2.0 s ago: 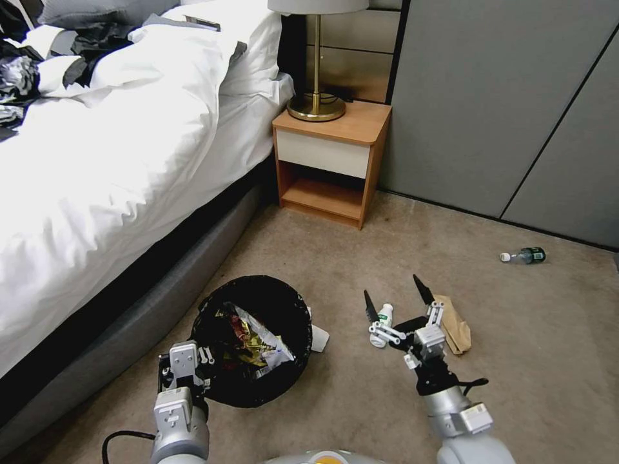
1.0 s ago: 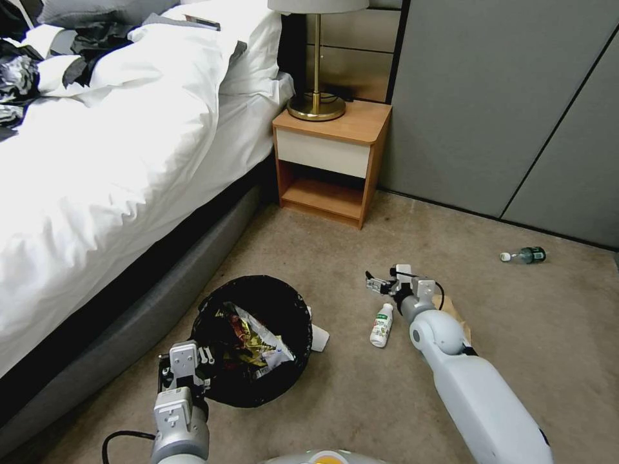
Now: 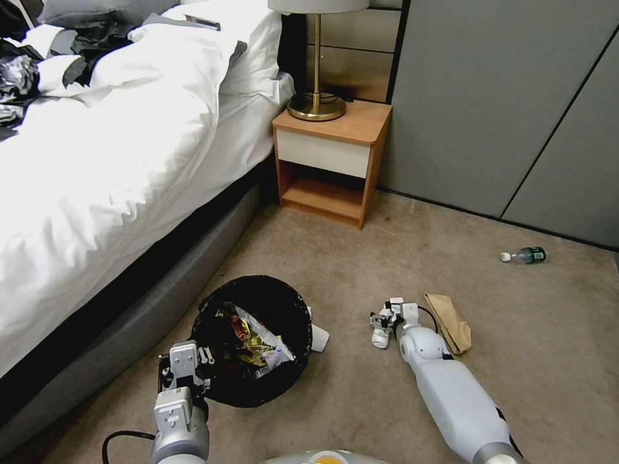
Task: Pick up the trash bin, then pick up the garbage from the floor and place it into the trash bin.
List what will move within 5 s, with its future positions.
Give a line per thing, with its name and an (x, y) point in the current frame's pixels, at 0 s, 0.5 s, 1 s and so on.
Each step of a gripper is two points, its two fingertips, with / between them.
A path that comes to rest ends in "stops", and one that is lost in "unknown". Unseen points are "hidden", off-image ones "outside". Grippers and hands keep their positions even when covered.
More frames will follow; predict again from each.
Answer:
small white bottle: (382, 326) (382, 332) (377, 297) (372, 263) (351, 256) (304, 289) (257, 322) (232, 344) (238, 347) stops
robot's right gripper: (402, 312)/(372, 313) (394, 323)/(368, 324) (389, 320)/(377, 321) (388, 293)/(376, 294) (335, 202)/(320, 208) (247, 276)/(233, 292) (246, 294)/(227, 317) (260, 289)/(226, 329) (292, 238)/(251, 274) (400, 272)/(352, 286) (423, 271)/(374, 281)

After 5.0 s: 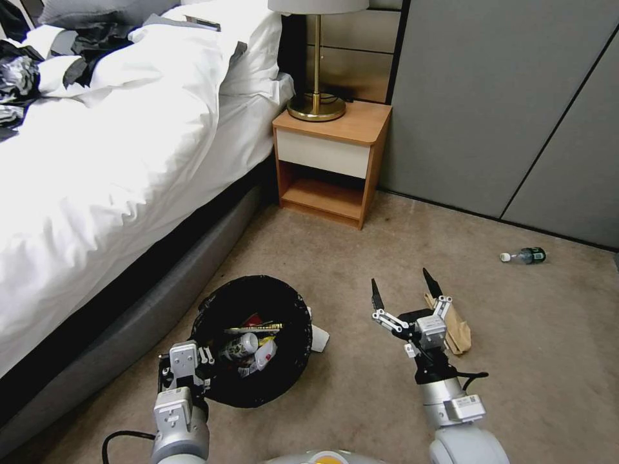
brown paper bag: (450, 323) (430, 315) (385, 300) (350, 291) (348, 293) (348, 309) (351, 340) (351, 346) stops
clear bottle with green label: (524, 256) (502, 246) (438, 224) (393, 212) (390, 212) (392, 222) (396, 238) stops
robot's right gripper: (423, 271)/(374, 281) (433, 259)/(383, 267) (433, 252)/(382, 261) (430, 253)/(379, 263) (425, 255)/(375, 267) (424, 255)/(374, 267) (421, 254)/(371, 268) (416, 248)/(366, 265) (376, 287)/(343, 307) (369, 327)/(343, 348) (363, 331)/(339, 351)

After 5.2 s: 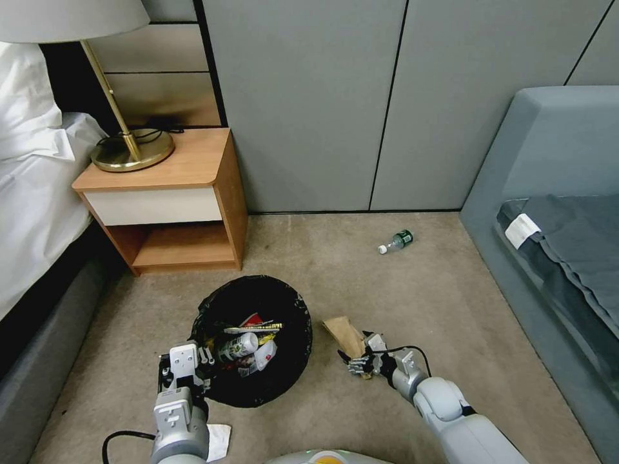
brown paper bag: (351, 346) (351, 341) (351, 333) (344, 306) (306, 251) (254, 281) (247, 307) (256, 319) (264, 323) stops
robot's right gripper: (363, 332)/(339, 351) (362, 337)/(347, 349) (357, 335)/(355, 336) (351, 312)/(351, 312) (313, 247)/(313, 247) (266, 297)/(266, 298) (262, 320)/(261, 321) (268, 322)/(251, 345) (283, 315)/(252, 360) (299, 263)/(262, 309) (395, 238)/(343, 255)

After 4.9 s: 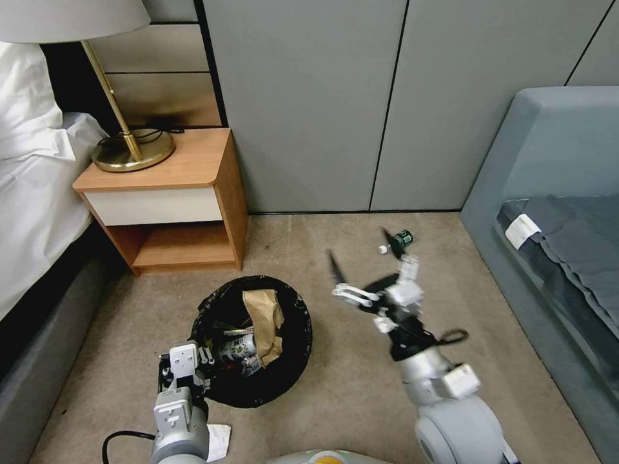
clear bottle with green label: (397, 242) (397, 242) (397, 243) (399, 252) (404, 270) (408, 288) (411, 303) stops
robot's right gripper: (379, 230)/(327, 252) (433, 270)/(382, 279) (446, 272)/(395, 279) (453, 268)/(401, 273) (454, 263)/(402, 269) (450, 256)/(398, 265) (449, 228)/(399, 235) (443, 247)/(400, 246) (441, 292)/(403, 288) (435, 321)/(399, 311) (434, 326)/(399, 316)

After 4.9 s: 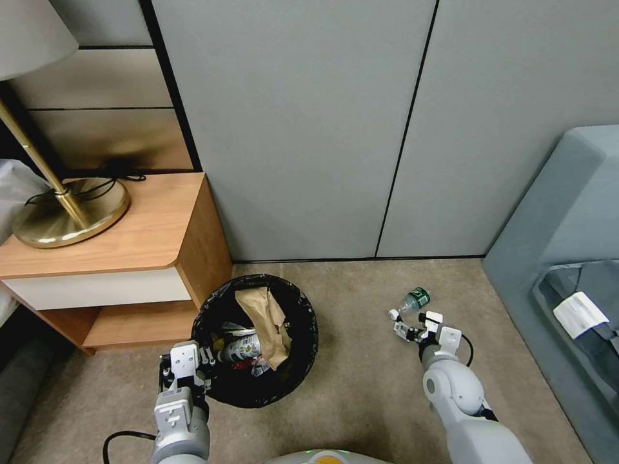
clear bottle with green label: (411, 303) (411, 303) (411, 303) (412, 303) (413, 303) (413, 299) (395, 294) (353, 292) (311, 289) (278, 293) (260, 306)
robot's right gripper: (434, 327)/(399, 317) (429, 316)/(395, 306) (431, 308)/(399, 298) (430, 311)/(400, 301) (426, 312)/(396, 303) (421, 306)/(402, 300) (414, 300)/(409, 299) (426, 282)/(421, 281) (362, 260)/(357, 263) (281, 326)/(277, 333) (264, 328)/(260, 334)

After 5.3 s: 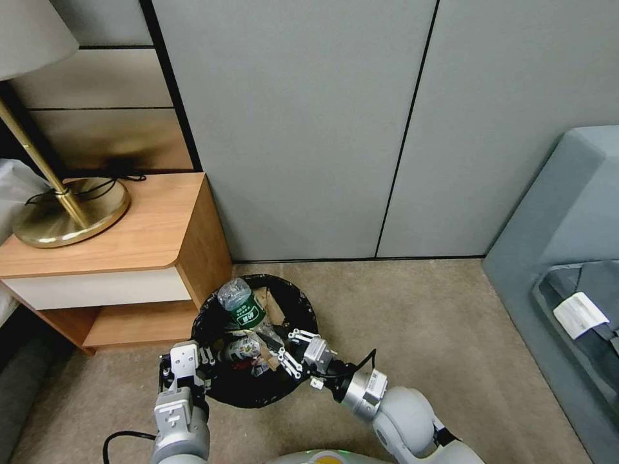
brown paper bag: (266, 326) (266, 326) (266, 325) (266, 324) (267, 324) (270, 325) (271, 333) (248, 335) (251, 337) stops
clear bottle with green label: (249, 313) (242, 331) (246, 355) (251, 365) (251, 365) (255, 366) (259, 374) (250, 371) stops
robot's right gripper: (264, 328)/(259, 335) (274, 326)/(253, 358) (286, 315)/(256, 361) (356, 226)/(303, 258) (405, 222)/(352, 240) (413, 218)/(362, 234) (411, 218)/(360, 234) (411, 217)/(360, 232) (409, 218)/(358, 234) (406, 219)/(356, 234) (412, 218)/(359, 234)

